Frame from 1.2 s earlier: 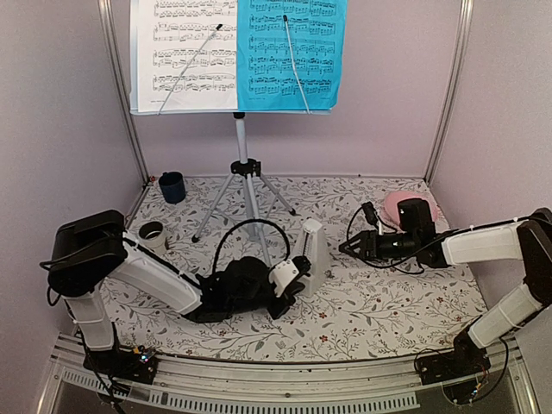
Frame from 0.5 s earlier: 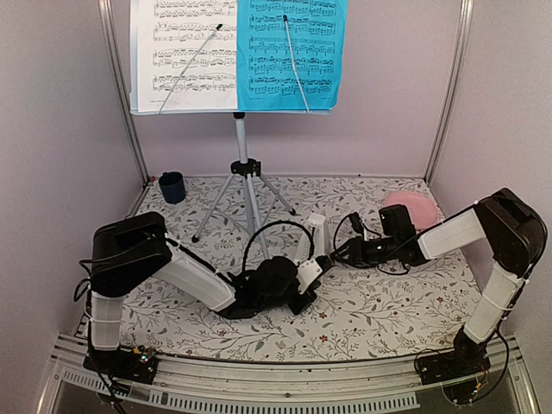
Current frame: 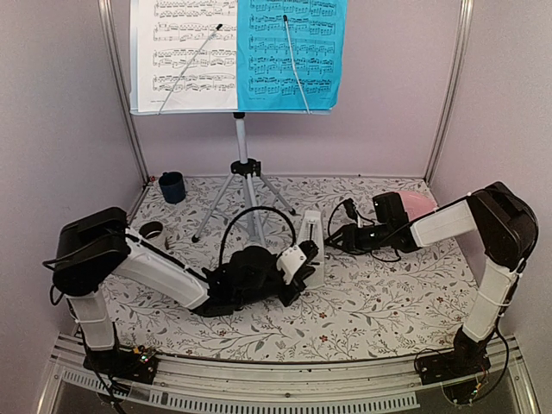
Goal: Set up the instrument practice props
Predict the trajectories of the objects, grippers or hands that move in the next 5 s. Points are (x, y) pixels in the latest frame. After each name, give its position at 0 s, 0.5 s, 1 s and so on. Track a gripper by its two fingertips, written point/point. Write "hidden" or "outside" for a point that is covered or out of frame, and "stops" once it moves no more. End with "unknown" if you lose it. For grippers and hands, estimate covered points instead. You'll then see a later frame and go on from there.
robot's left gripper: (312, 269)/(312, 269) (282, 253)/(289, 259) (276, 250)/(284, 257) (275, 248)/(283, 255) (273, 248)/(281, 255) (265, 245)/(278, 256) (252, 239)/(271, 252) (249, 238)/(268, 251) (235, 234)/(255, 245) (205, 217)/(226, 223) (169, 185)/(198, 182)
robot's right gripper: (326, 242)/(333, 244) (330, 231)/(345, 232) (311, 233)/(330, 231) (308, 232)/(324, 232) (317, 237)/(332, 236) (312, 241)/(335, 237) (300, 226)/(327, 225) (315, 235)/(344, 232) (373, 220)/(400, 223) (373, 208)/(396, 209) (382, 183)/(401, 190)

